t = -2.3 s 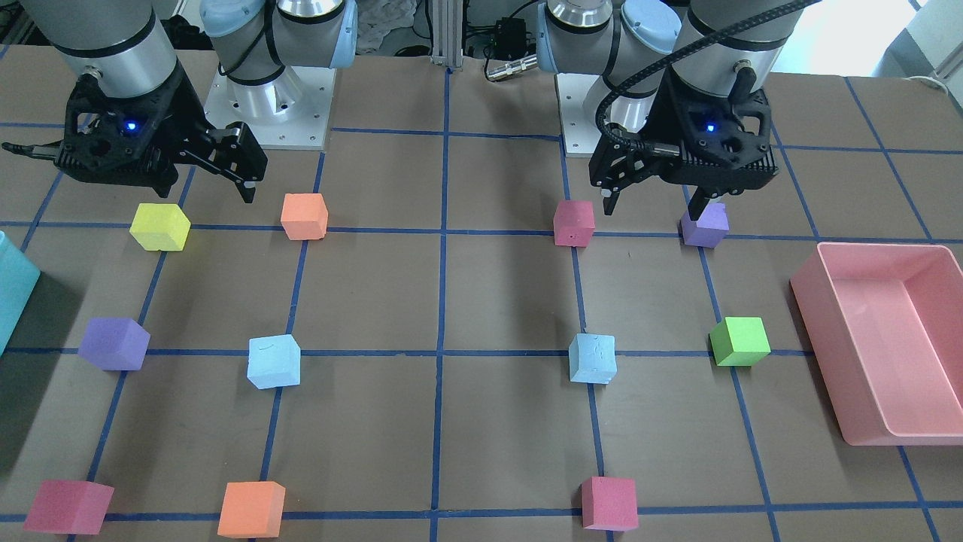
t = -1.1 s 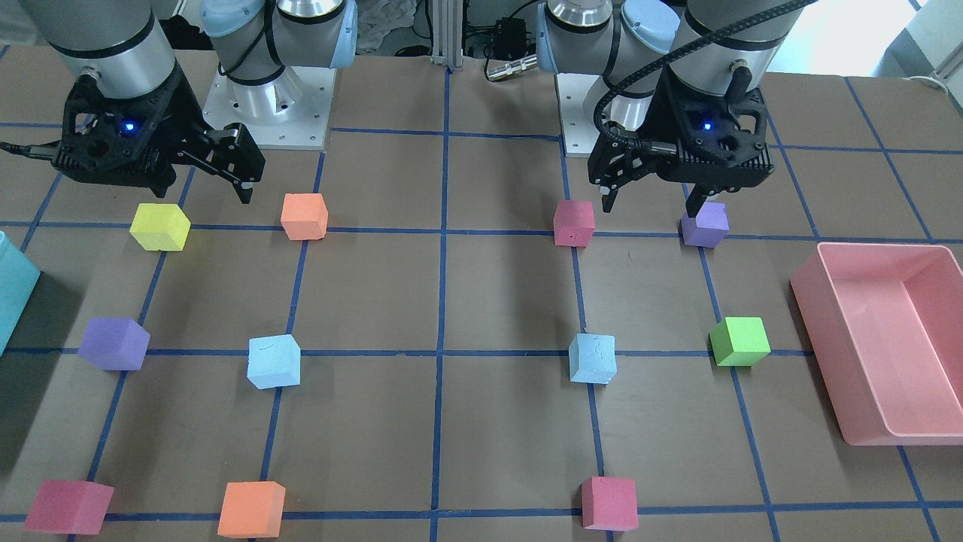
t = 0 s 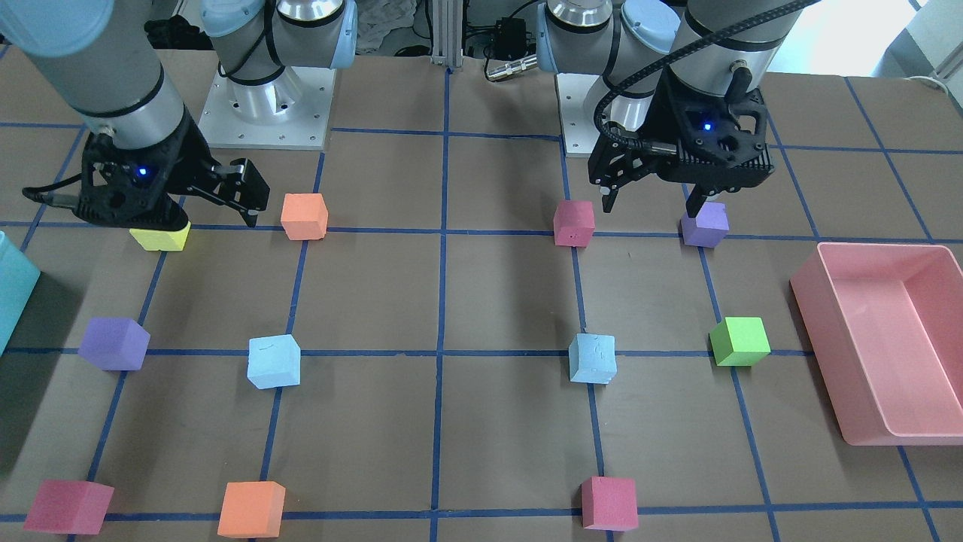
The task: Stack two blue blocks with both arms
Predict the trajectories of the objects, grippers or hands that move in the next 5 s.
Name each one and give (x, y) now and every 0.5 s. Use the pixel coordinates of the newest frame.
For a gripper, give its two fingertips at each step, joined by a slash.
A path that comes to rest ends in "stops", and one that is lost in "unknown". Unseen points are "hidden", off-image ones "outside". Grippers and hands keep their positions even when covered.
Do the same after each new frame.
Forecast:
light blue block: (274, 361) (274, 361) (274, 361) (273, 363) (273, 364) (310, 385) (362, 414) (414, 443) (426, 449) (430, 446) (433, 442)
robot's left gripper: (685, 214)/(609, 209) (685, 213)/(609, 209) (685, 213)/(608, 209) (685, 213)/(609, 209) (685, 213)/(609, 209) (689, 219)/(613, 215) (693, 254)/(620, 249) (672, 306)/(607, 300) (660, 333)/(599, 328) (649, 353)/(590, 348) (639, 362)/(583, 357)
robot's right gripper: (256, 251)/(183, 246) (271, 329)/(203, 330) (288, 356)/(227, 359) (299, 355)/(241, 359) (291, 366)/(251, 370) (303, 386)/(265, 388) (386, 424)/(348, 423) (435, 444)/(399, 441) (445, 448)/(409, 445) stops

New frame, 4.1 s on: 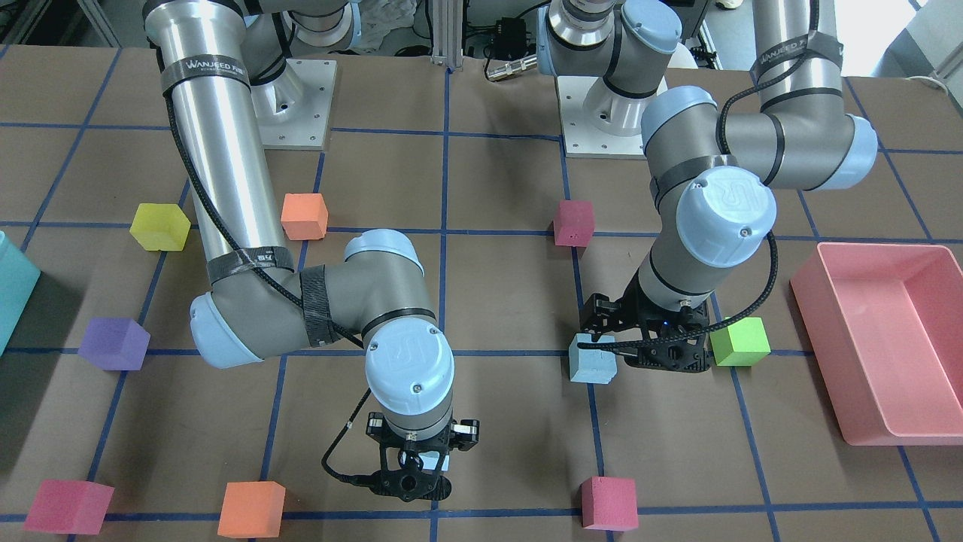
light blue block: (593, 358) (593, 358) (593, 358) (593, 359) (592, 362) (561, 376) (518, 394) (476, 411) (460, 418) (449, 422) (438, 426)
robot's left gripper: (658, 340)/(597, 335) (646, 357)/(588, 352) (635, 363)/(580, 358) (625, 358)/(572, 353) (608, 362)/(577, 360) (597, 372)/(564, 370) (539, 399)/(501, 399) (486, 415)/(450, 416) (469, 424)/(434, 425) (461, 423)/(427, 425) (459, 425)/(426, 426)
robot's right gripper: (445, 447)/(409, 444) (444, 445)/(409, 443) (452, 443)/(417, 440) (459, 441)/(408, 439) (430, 423)/(365, 419) (331, 351)/(258, 346) (294, 246)/(224, 240) (284, 210)/(212, 203) (277, 208)/(205, 204) stops

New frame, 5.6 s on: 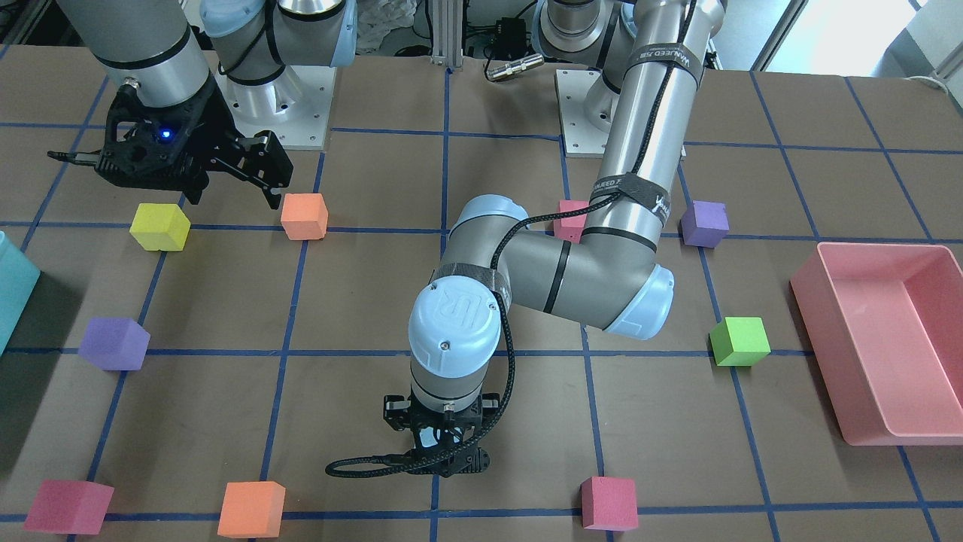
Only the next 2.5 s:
robot's left gripper: (458, 430)/(424, 431) (469, 429)/(406, 433) (511, 403)/(443, 405) (660, 315)/(588, 308) (683, 225)/(611, 217) (692, 208)/(618, 201)

